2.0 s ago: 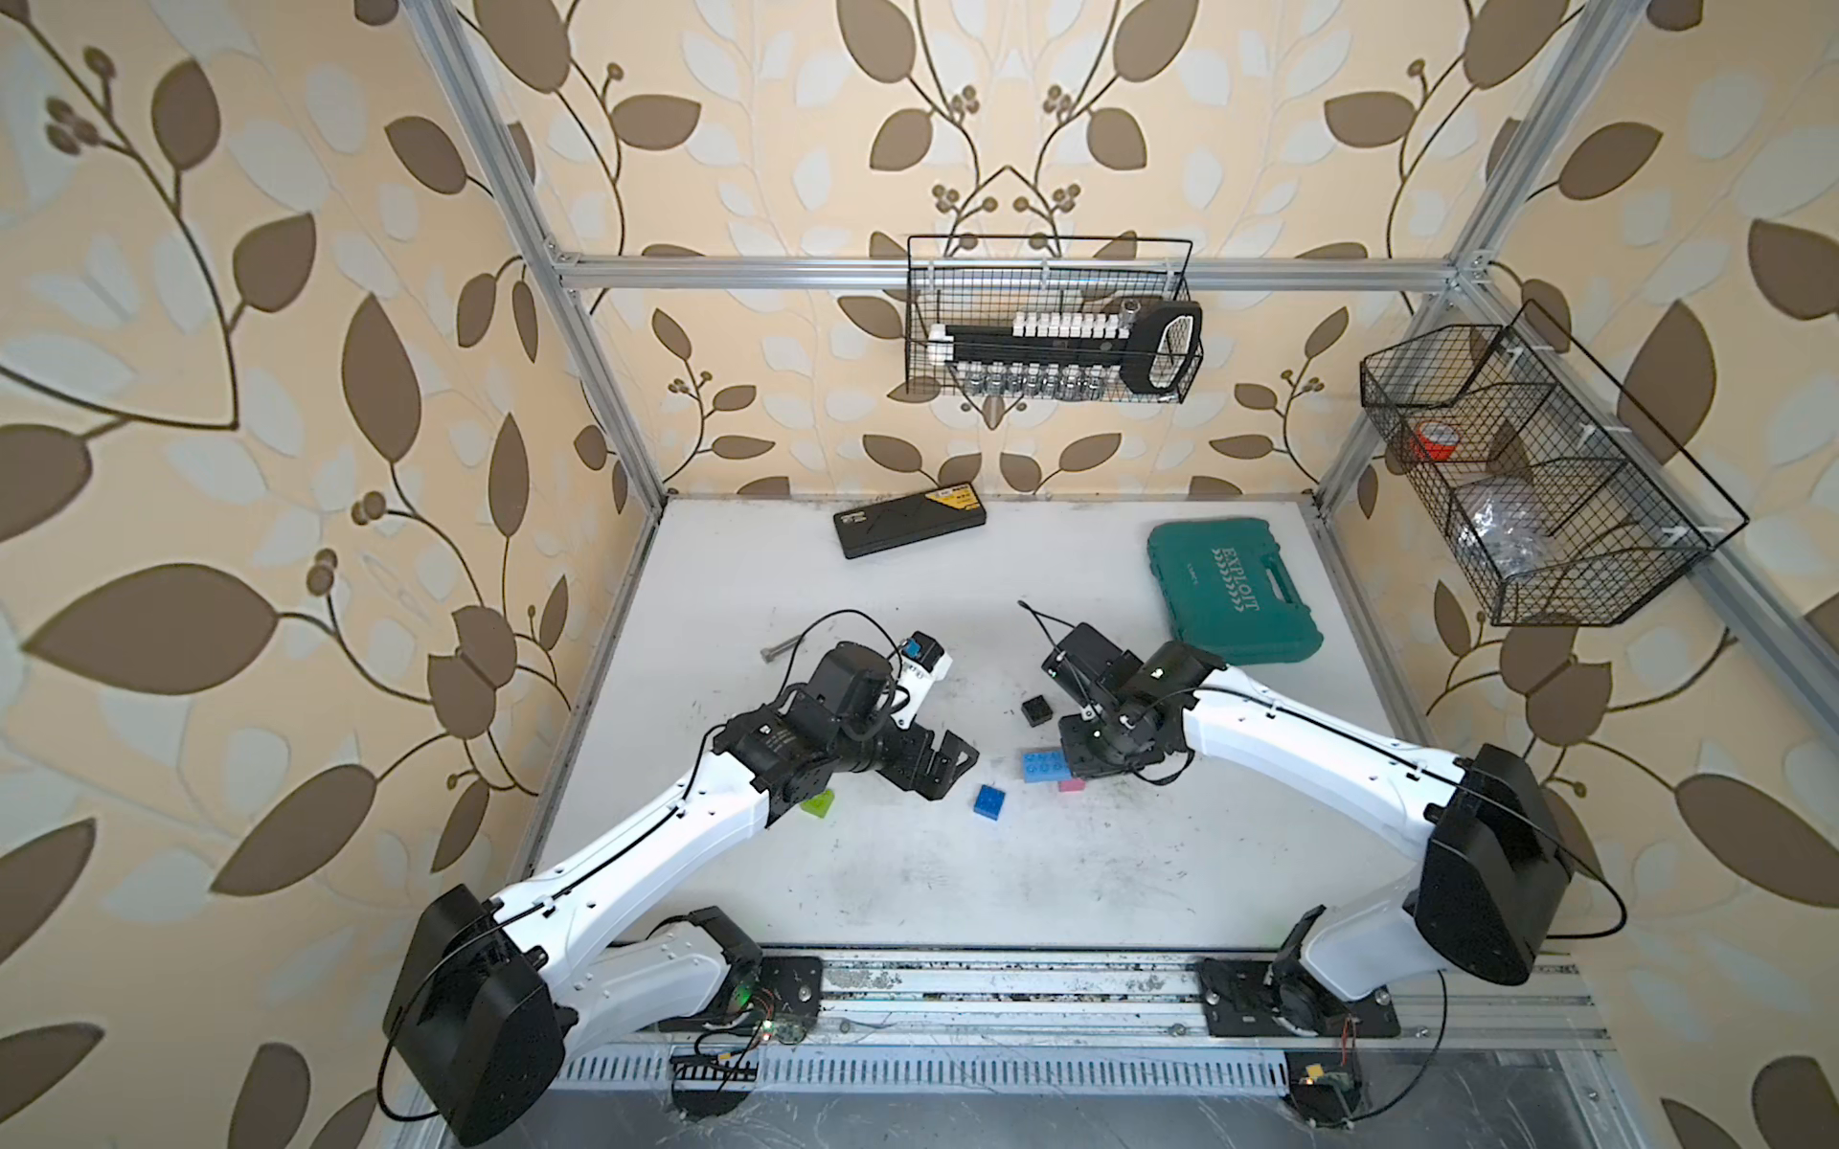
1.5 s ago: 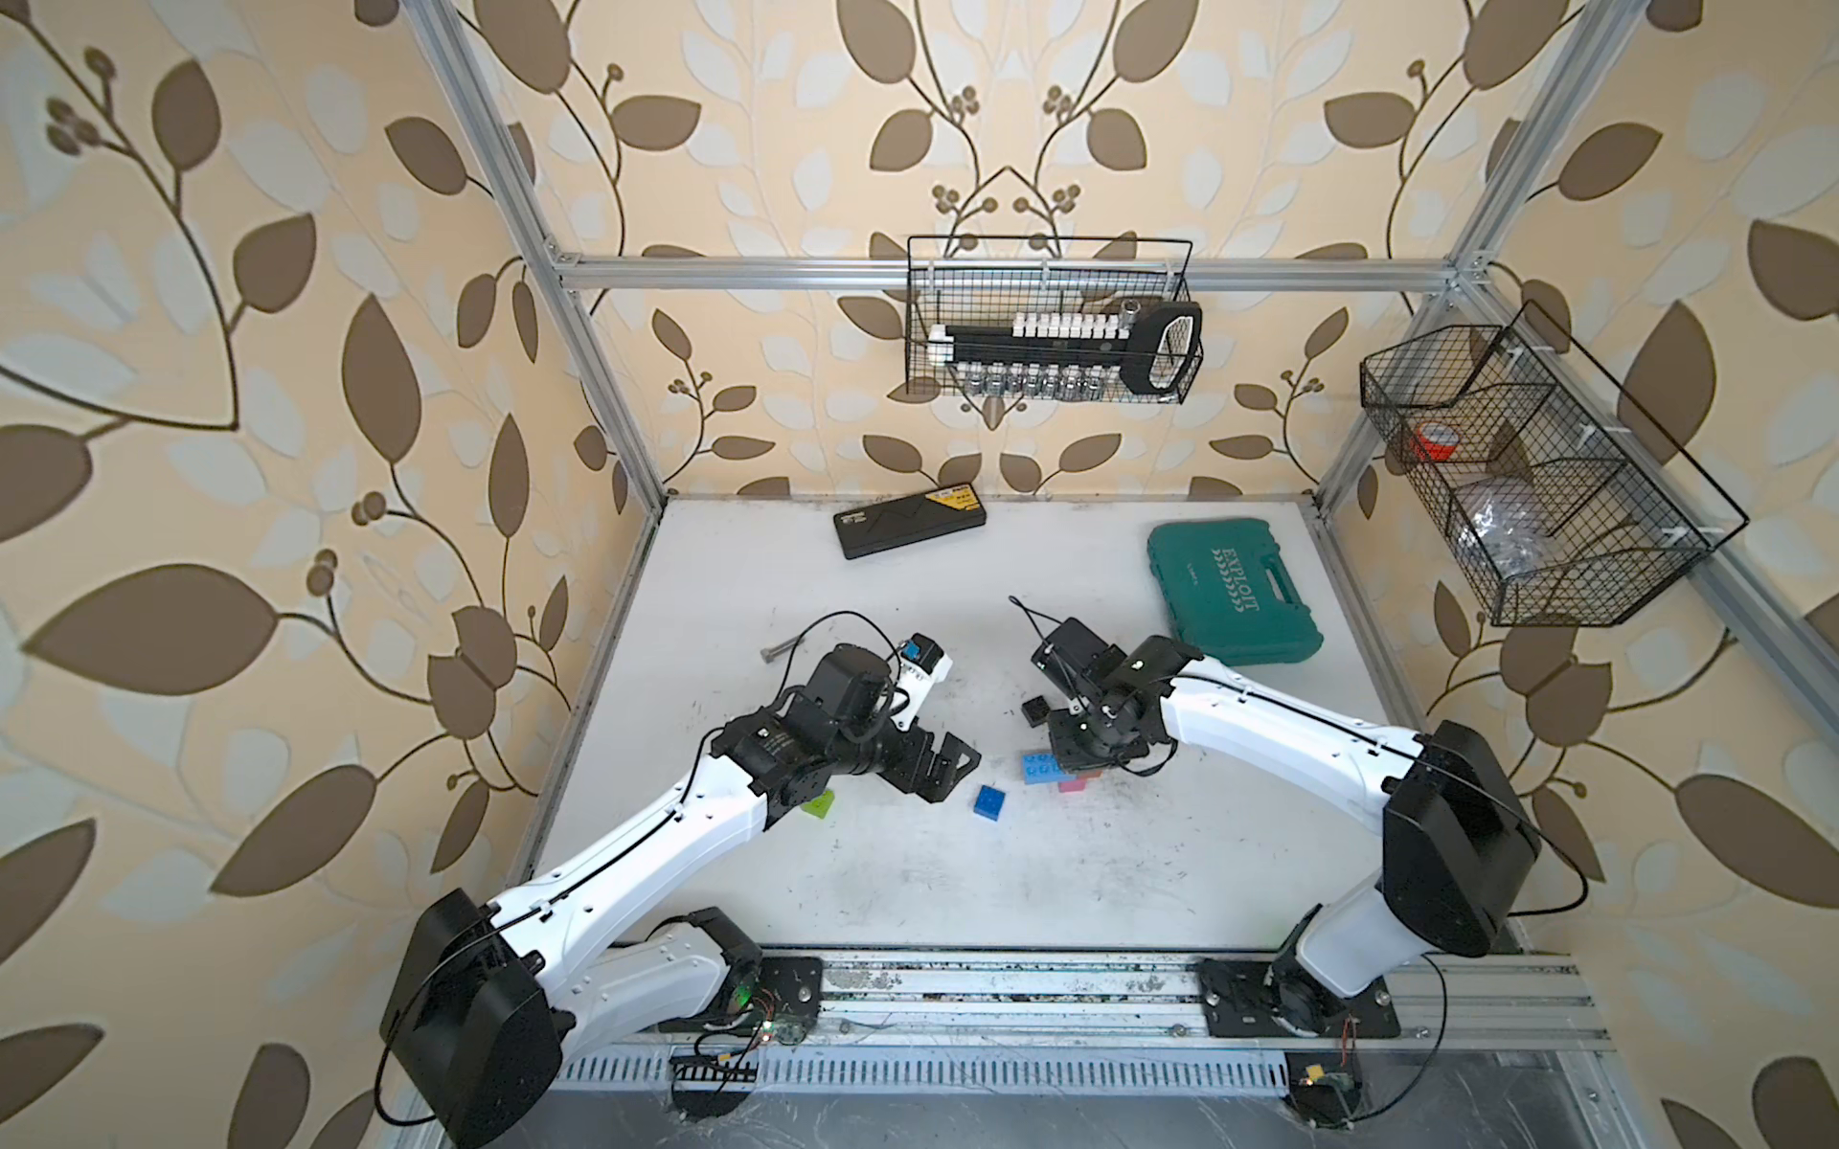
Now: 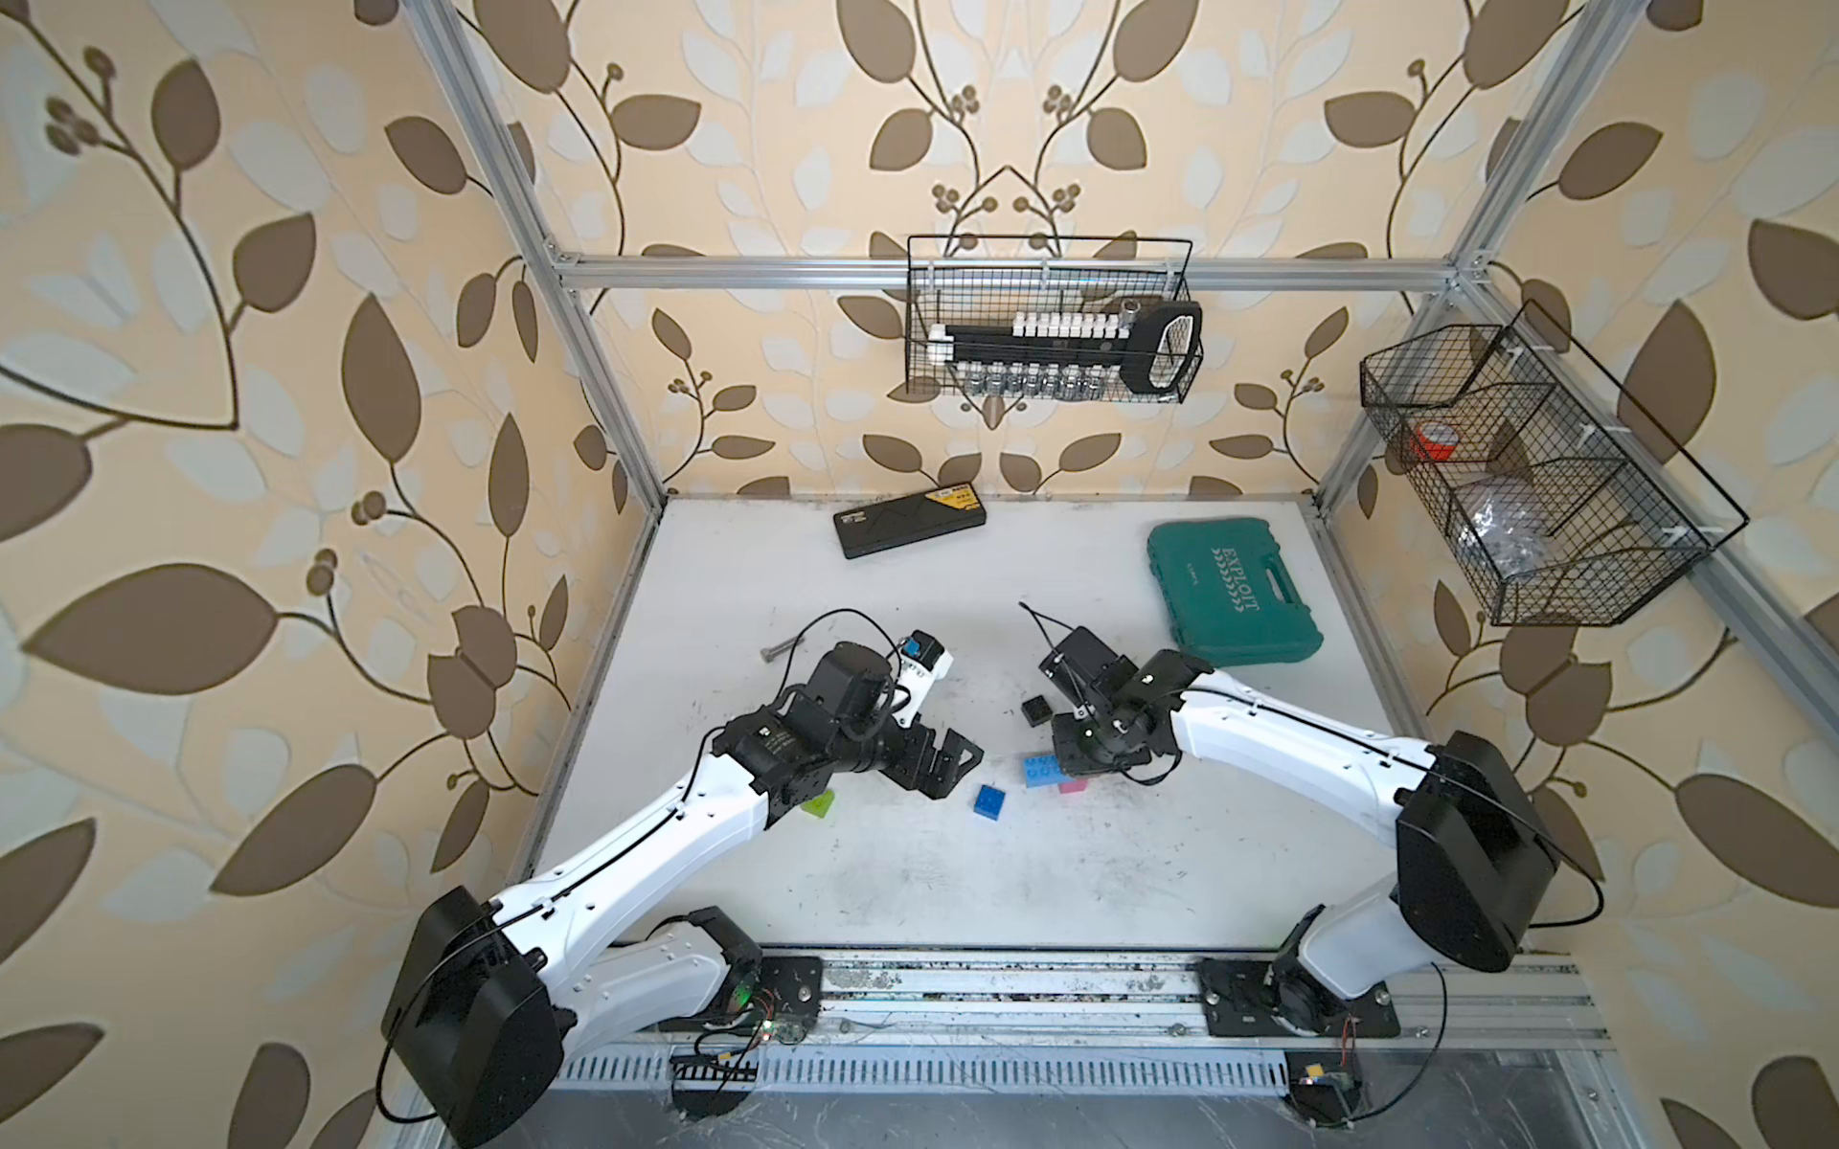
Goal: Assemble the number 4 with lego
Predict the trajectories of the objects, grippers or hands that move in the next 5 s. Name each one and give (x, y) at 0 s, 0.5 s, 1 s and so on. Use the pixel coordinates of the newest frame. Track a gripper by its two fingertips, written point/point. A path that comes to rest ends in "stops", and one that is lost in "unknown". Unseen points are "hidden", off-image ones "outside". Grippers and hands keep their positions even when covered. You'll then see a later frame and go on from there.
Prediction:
black lego brick: (1034, 710) (1034, 710) (1034, 710) (1034, 710) (1034, 710) (1034, 710) (1034, 710) (1035, 710) (1039, 711) (1065, 731) (1091, 752)
robot's right gripper: (1068, 761)/(1085, 759) (1070, 761)/(1087, 760) (1079, 767)/(1099, 766) (1091, 781)/(1120, 779) (1080, 756)/(1117, 751) (1036, 708)/(1065, 698) (1026, 710)/(1055, 698) (1029, 717)/(1049, 708) (1041, 707)/(1056, 701) (1086, 713)/(1104, 711) (1103, 759)/(1122, 759)

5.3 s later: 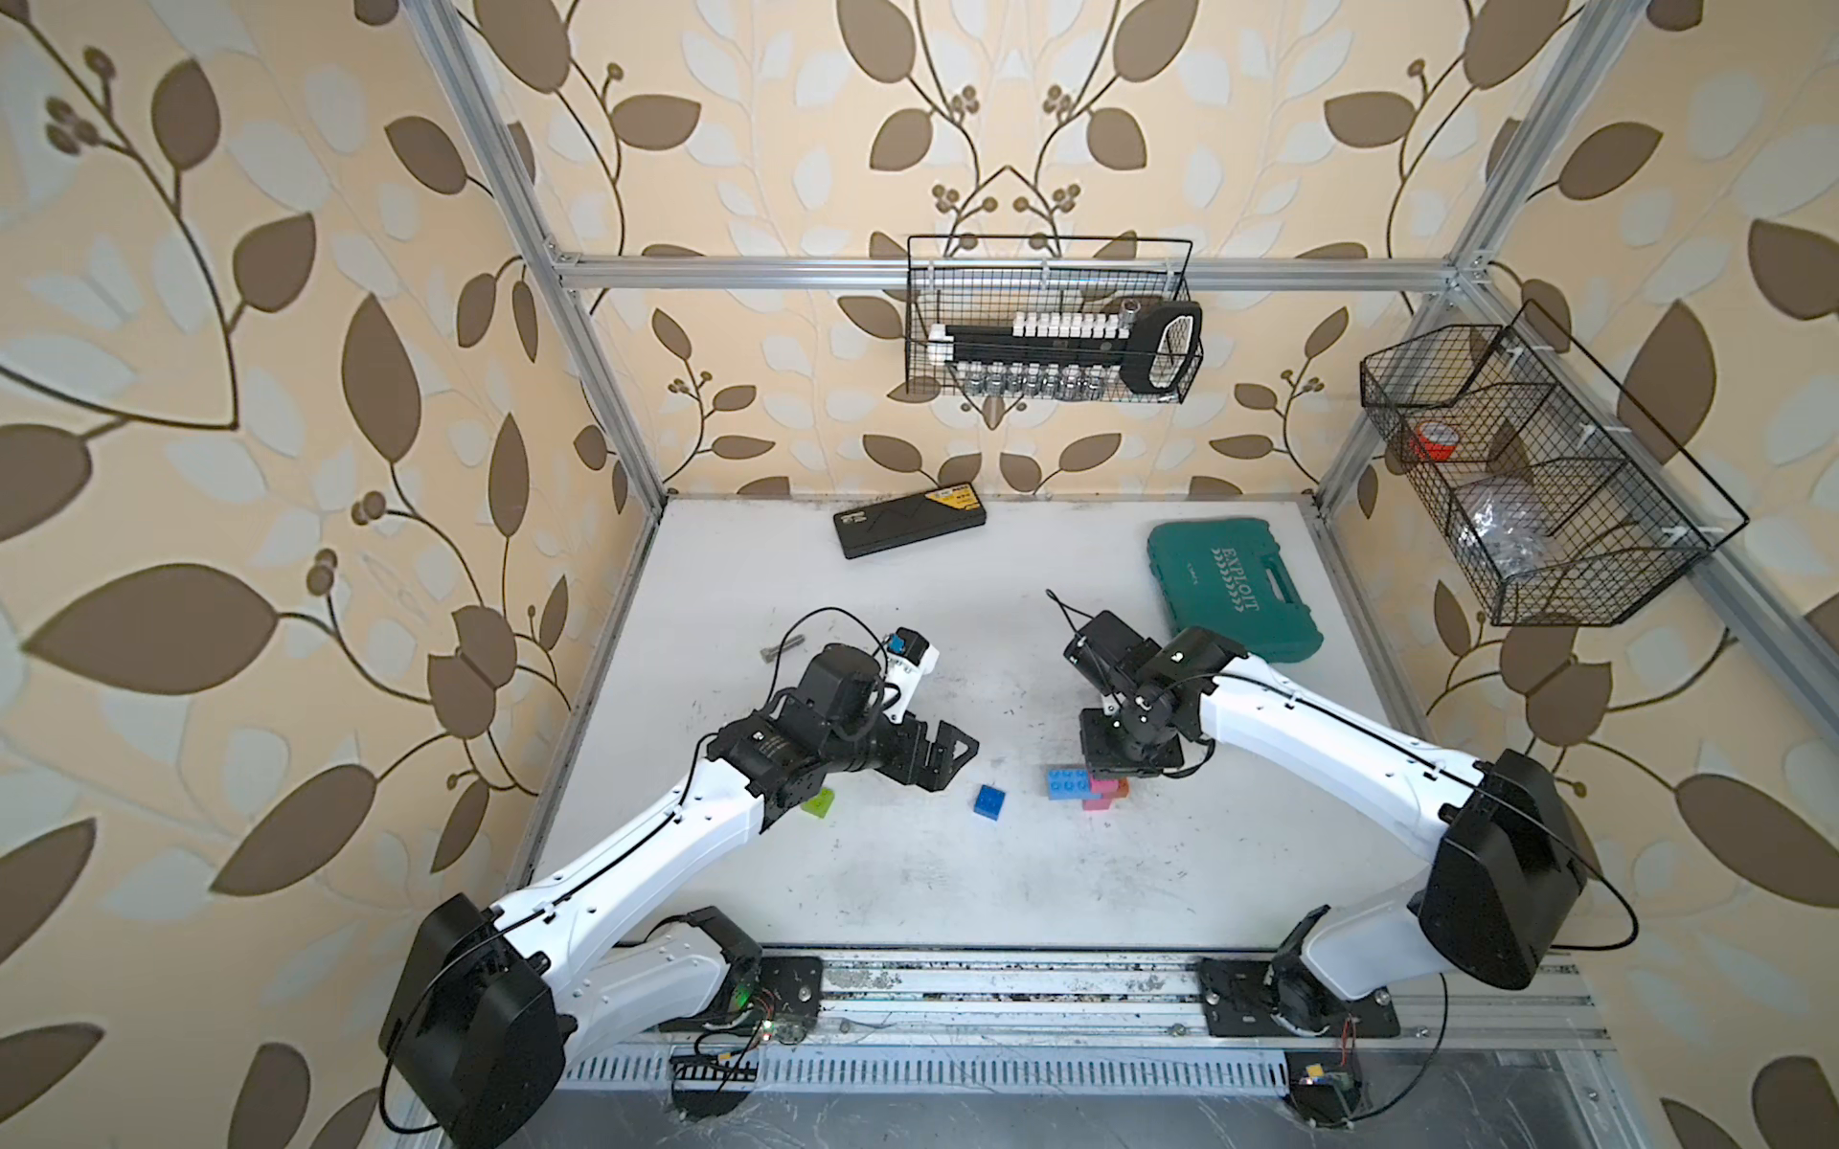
robot's left gripper: (915, 721)/(974, 746) (915, 721)/(974, 746) (915, 720)/(974, 746) (915, 720)/(974, 746) (915, 720)/(974, 745) (909, 717)/(969, 742) (833, 727)/(901, 729) (813, 712)/(873, 704) stops
robot's right gripper: (1097, 767)/(1116, 767) (1093, 773)/(1112, 772) (1092, 775)/(1111, 774) (1093, 774)/(1112, 773) (1090, 774)/(1115, 772) (1078, 757)/(1123, 754) (993, 816)/(1033, 783) (970, 843)/(1004, 795) (976, 823)/(1004, 780) (981, 814)/(998, 788) (983, 801)/(993, 788)

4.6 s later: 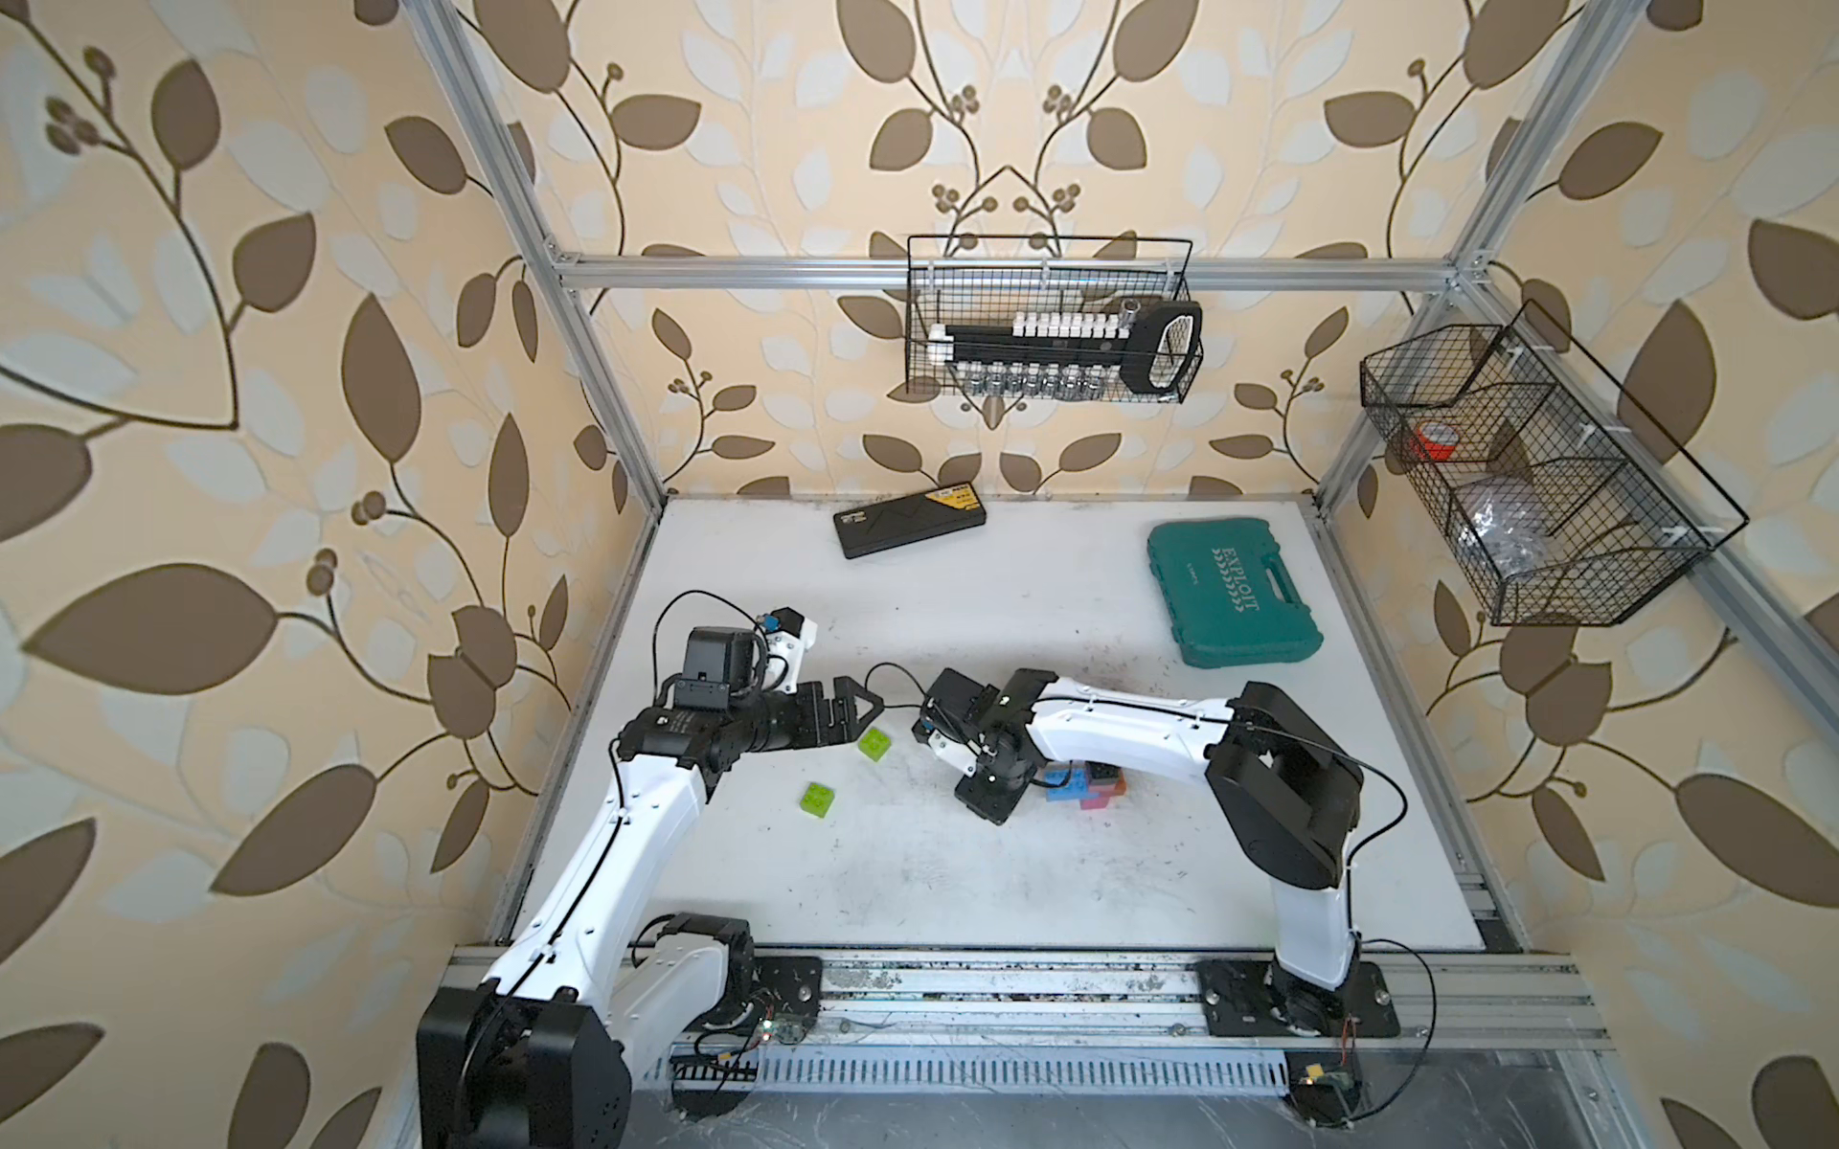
light blue, pink and orange lego assembly: (1086, 781) (1086, 781) (1086, 781) (1086, 781) (1086, 781) (1086, 781) (1085, 781) (1080, 781) (1059, 772) (1034, 755) (1023, 745)
black lego brick: (1103, 767) (1103, 767) (1103, 767) (1103, 767) (1103, 767) (1103, 767) (1102, 767) (1097, 765) (1076, 756) (1051, 742) (1040, 733)
dark blue lego brick: hidden hidden hidden hidden (1106, 764) (1105, 764) (1102, 763) (1097, 761) (1075, 751) (1049, 733) (1038, 726)
robot's right gripper: (982, 812)/(996, 790) (984, 798)/(993, 785) (1014, 758)/(1027, 748) (1078, 743)/(1095, 738) (1105, 764)/(1122, 762) (1099, 760)/(1116, 758) (1097, 764)/(1114, 761) (1092, 763)/(1109, 761) (1069, 758)/(1087, 756) (1033, 725)/(1050, 724) (1029, 714)/(1047, 713)

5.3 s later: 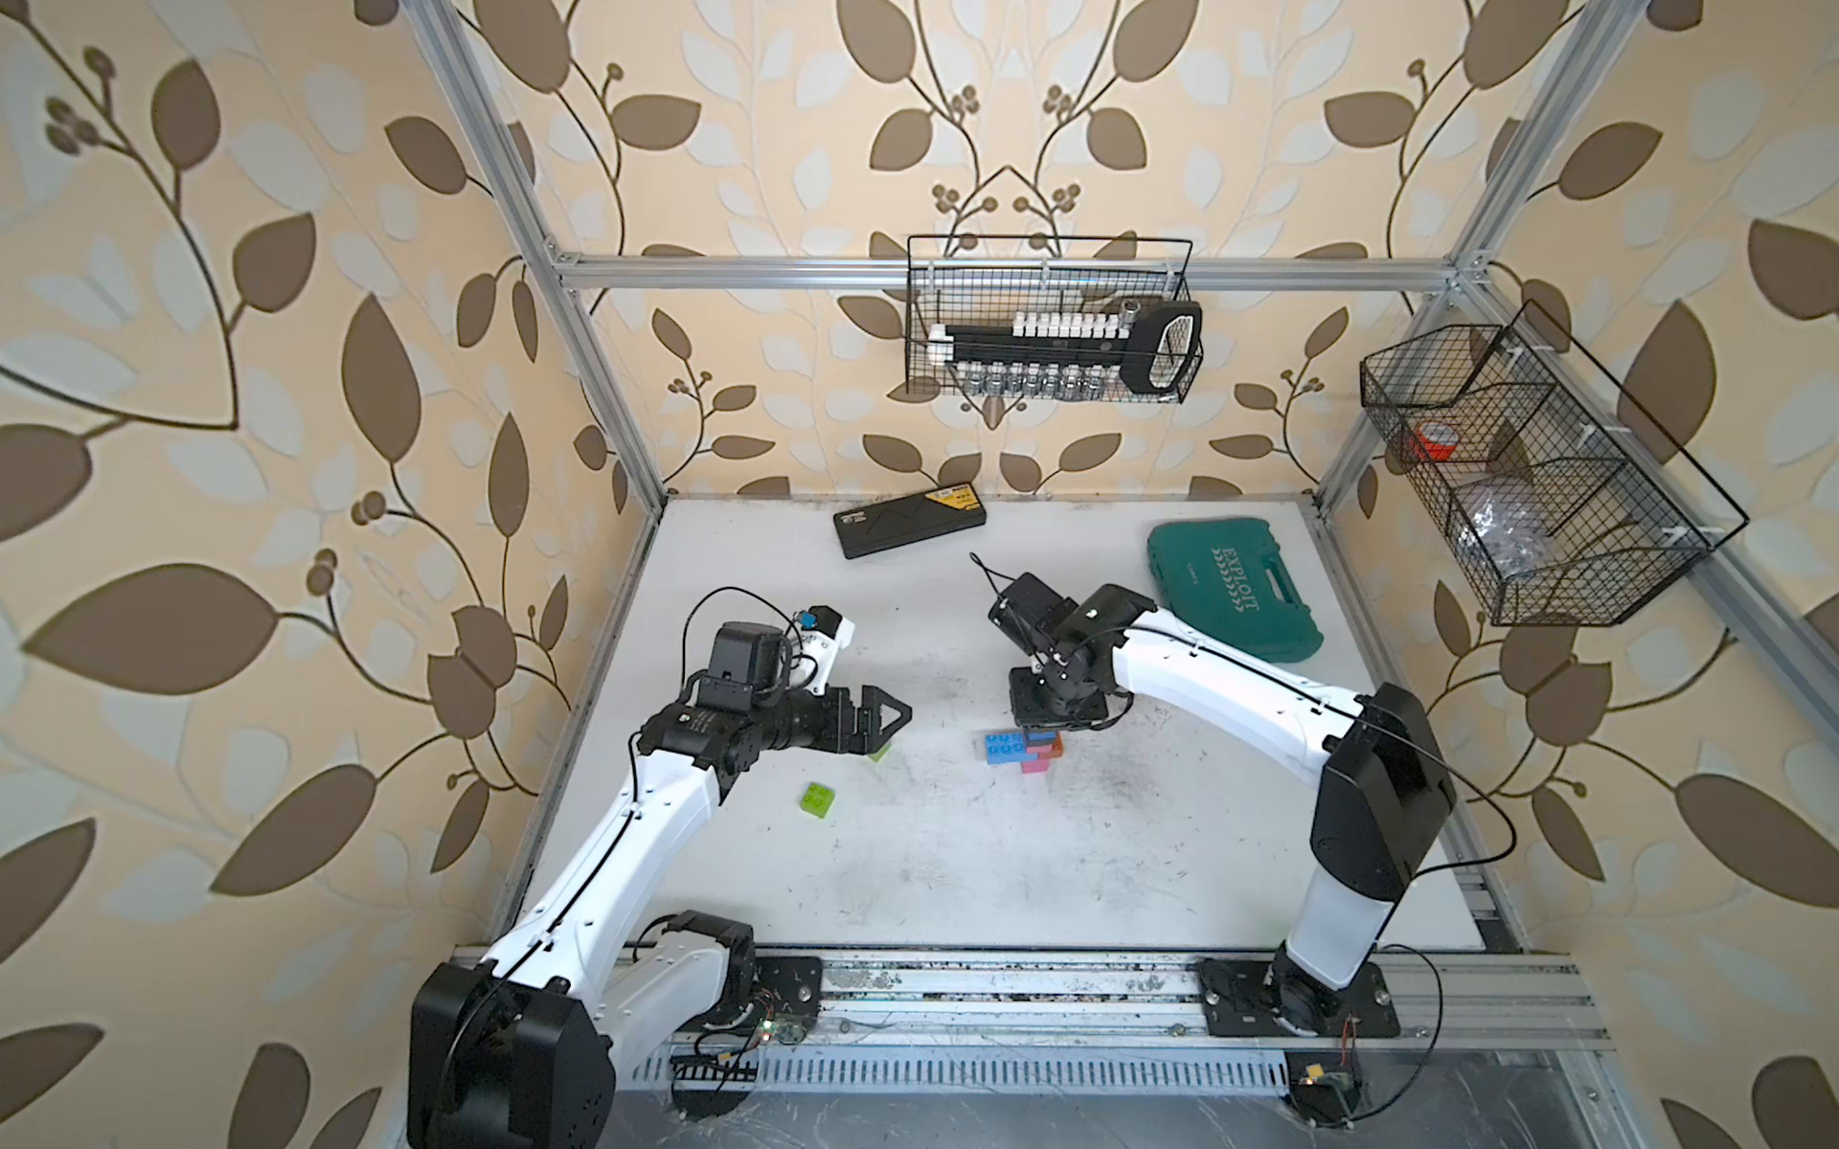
robot's left gripper: (854, 707)/(908, 714) (854, 707)/(908, 714) (851, 707)/(907, 713) (855, 729)/(917, 738) (866, 725)/(912, 747) (863, 728)/(896, 749) (866, 735)/(892, 753) (871, 739)/(888, 751) (870, 744)/(890, 752) (895, 721)/(918, 723) (948, 731)/(973, 731)
robot's right gripper: (1029, 724)/(1051, 723) (1032, 750)/(1071, 747) (1022, 730)/(1076, 728) (1053, 713)/(1130, 711) (1076, 721)/(1148, 722) (1083, 719)/(1151, 724) (1085, 714)/(1152, 721) (1086, 714)/(1153, 721) (1086, 723)/(1151, 732) (1079, 715)/(1141, 723) (1077, 725)/(1120, 730)

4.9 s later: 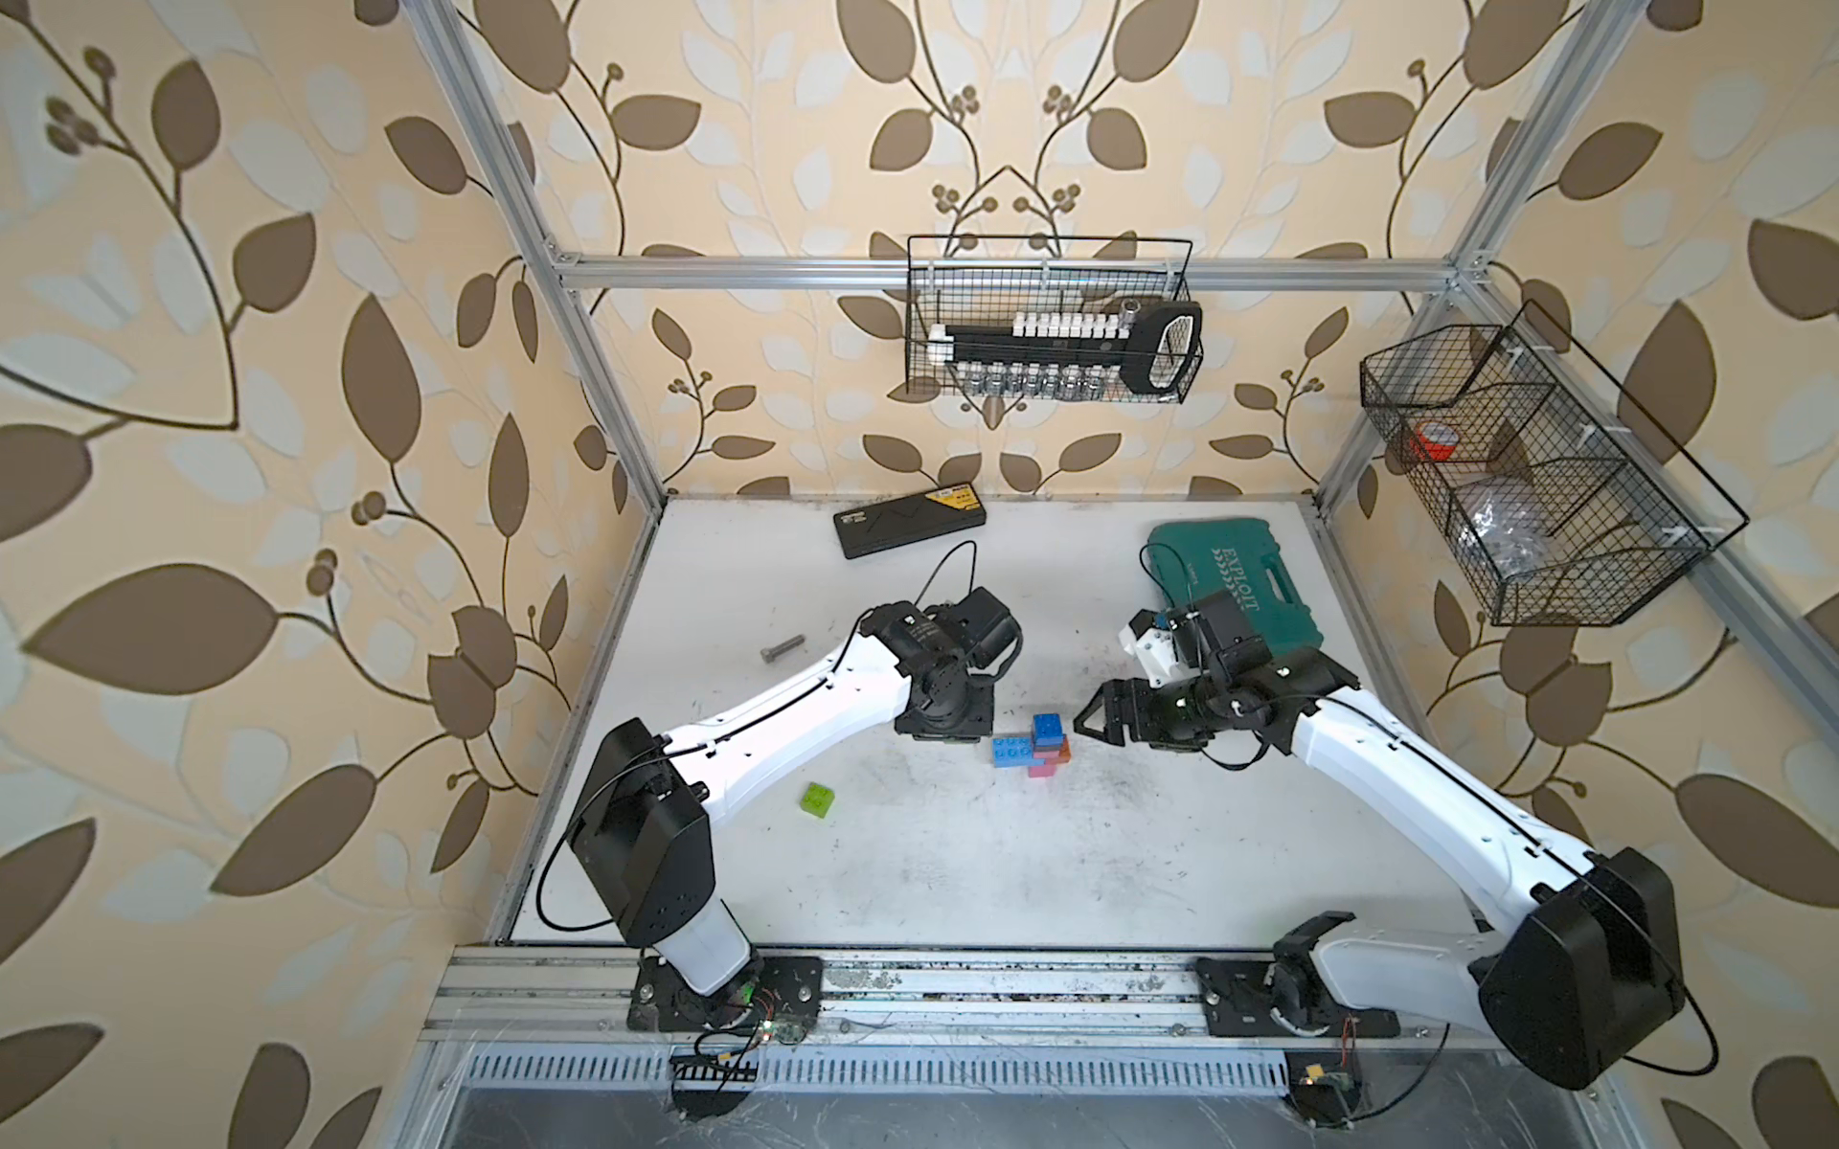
robot's left gripper: (943, 725)/(967, 726) (974, 730)/(998, 729) (981, 736)/(1005, 735) (984, 738)/(1008, 737) (985, 738)/(1009, 738) (987, 738)/(1010, 737) (991, 736)/(1014, 734) (988, 742)/(1011, 741) (992, 748)/(1016, 746) (997, 754)/(1020, 752) (1002, 736)/(1025, 735)
robot's right gripper: (1079, 726)/(1127, 731) (1070, 722)/(1103, 727) (1051, 723)/(1083, 726) (1053, 720)/(1074, 721) stops

